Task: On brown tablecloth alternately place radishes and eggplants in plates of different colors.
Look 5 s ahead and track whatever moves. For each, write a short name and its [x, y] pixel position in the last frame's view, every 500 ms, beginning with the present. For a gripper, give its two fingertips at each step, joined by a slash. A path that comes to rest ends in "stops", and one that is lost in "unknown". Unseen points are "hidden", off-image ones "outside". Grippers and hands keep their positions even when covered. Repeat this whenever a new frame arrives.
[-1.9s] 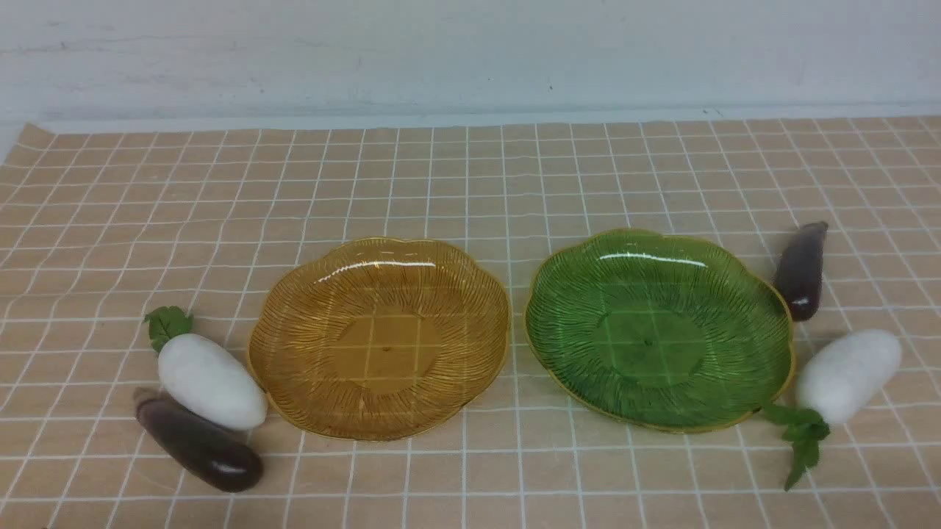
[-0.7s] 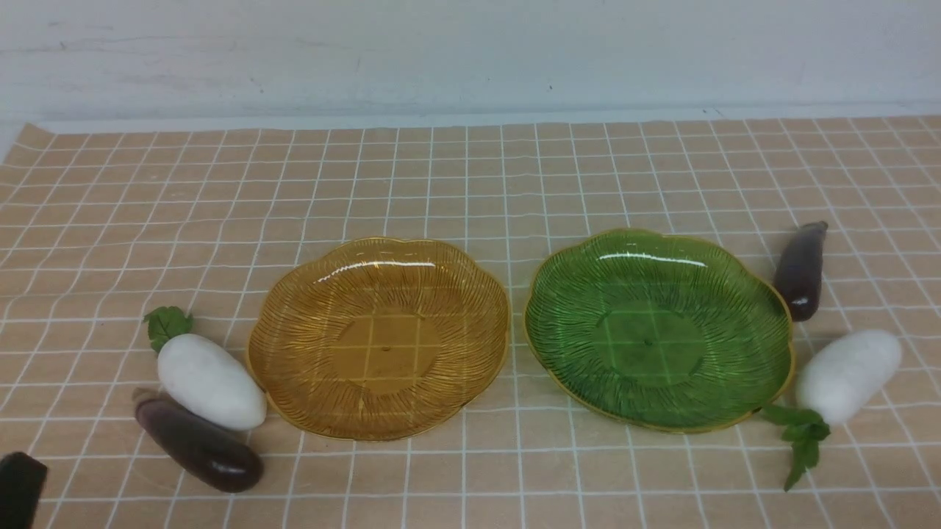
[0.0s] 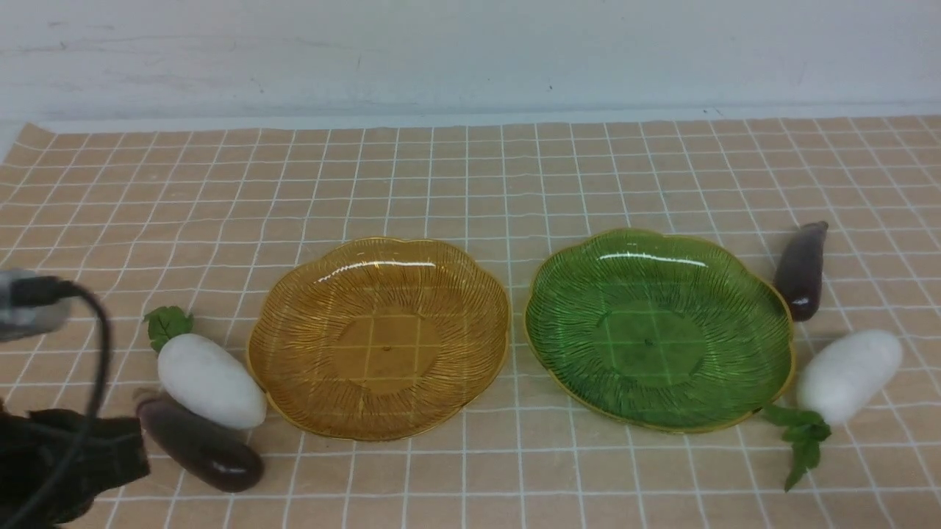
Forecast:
dark purple eggplant: [200, 444] [200, 444] [200, 444] [201, 447] [192, 461] [168, 441] [309, 349] [342, 352] [352, 364] stops
robot's left gripper: [133, 429]/[137, 428] [142, 428]/[144, 427] [158, 445]/[210, 416] [170, 456]/[228, 419] [180, 462]/[215, 441] [139, 457]/[174, 442] [282, 326]/[314, 323] [334, 336]/[383, 340] [308, 305]/[312, 306] [237, 304]/[241, 305] [223, 334]/[226, 335]
robot's right gripper: outside outside outside outside outside outside outside outside outside [841, 206]/[872, 215] [773, 265]/[823, 283]

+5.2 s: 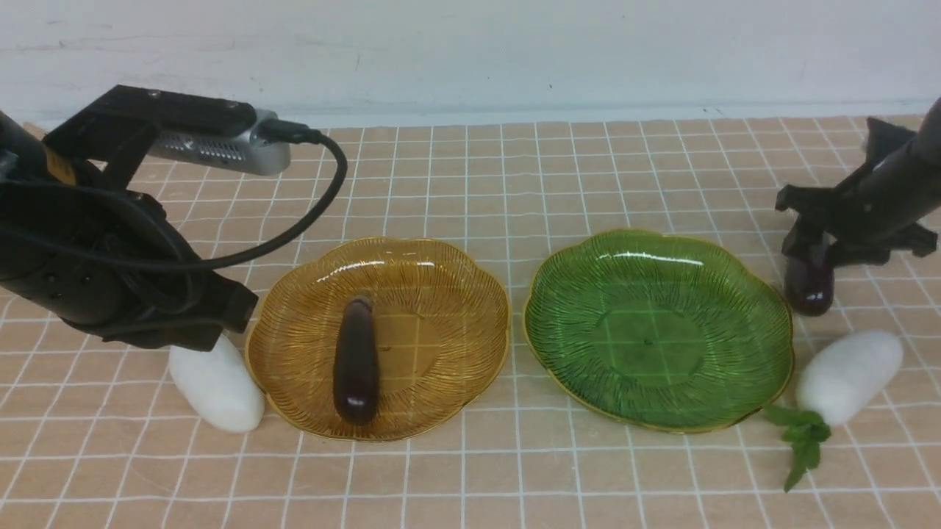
dark purple eggplant: [356, 363] [349, 362] [343, 361] [329, 364] stops
purple eggplant with green stem: [809, 269] [630, 276] [451, 284] [382, 341] [377, 344] stops
white radish with short leaves: [213, 372] [213, 372] [213, 372] [213, 372] [213, 372] [208, 373] [226, 353] [398, 250] [496, 264] [595, 278] [674, 289]
robot's left gripper: [221, 334]/[225, 335] [205, 320]/[209, 320] [186, 322]/[190, 322] [121, 325]/[125, 324] [165, 361]/[230, 327] [162, 345]/[204, 326] [511, 226]/[553, 218] [606, 282]/[671, 271] [535, 246]/[546, 244] [373, 234]/[376, 235] [293, 310]/[296, 311]
robot's right gripper: [781, 254]/[815, 266] [588, 166]/[624, 174] [385, 289]/[441, 292] [560, 87]/[566, 85] [721, 177]/[721, 177] [737, 172]/[737, 172] [899, 113]/[899, 113] [938, 176]/[938, 176] outside [886, 296]/[935, 308] [822, 361]/[900, 390]

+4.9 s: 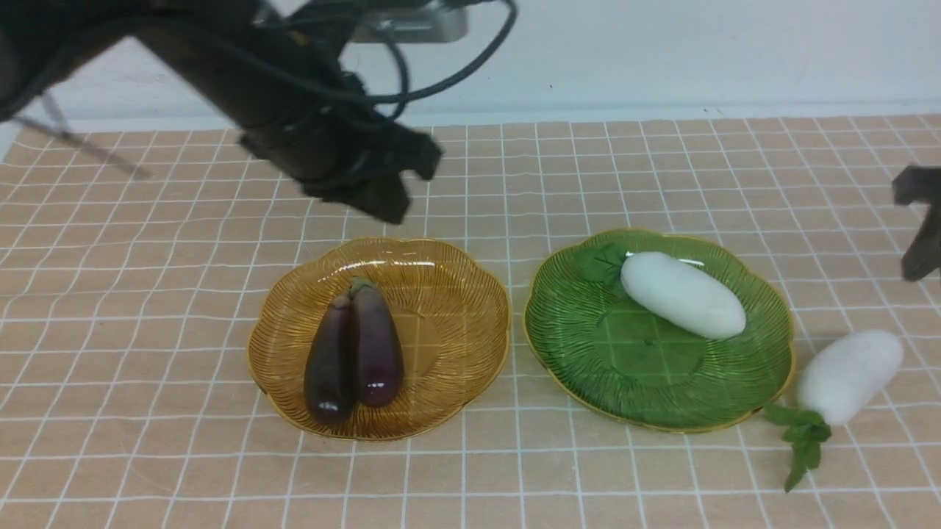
white radish with long leaves: [840, 389] [785, 353] [731, 316] [682, 291] [651, 313] [637, 326] stops
robot's left gripper: [299, 305]/[302, 306] [289, 317]/[293, 318] [283, 333]/[287, 334] [270, 337]/[274, 338] [230, 299]/[234, 300] [266, 233]/[270, 234] [164, 366]/[168, 367] [168, 405]/[172, 406] [125, 440]/[129, 442] outside outside
robot's right gripper: [830, 346]/[910, 373] [821, 294]/[874, 314] [597, 263]/[643, 272] [608, 162]/[659, 169] outside outside outside outside stops

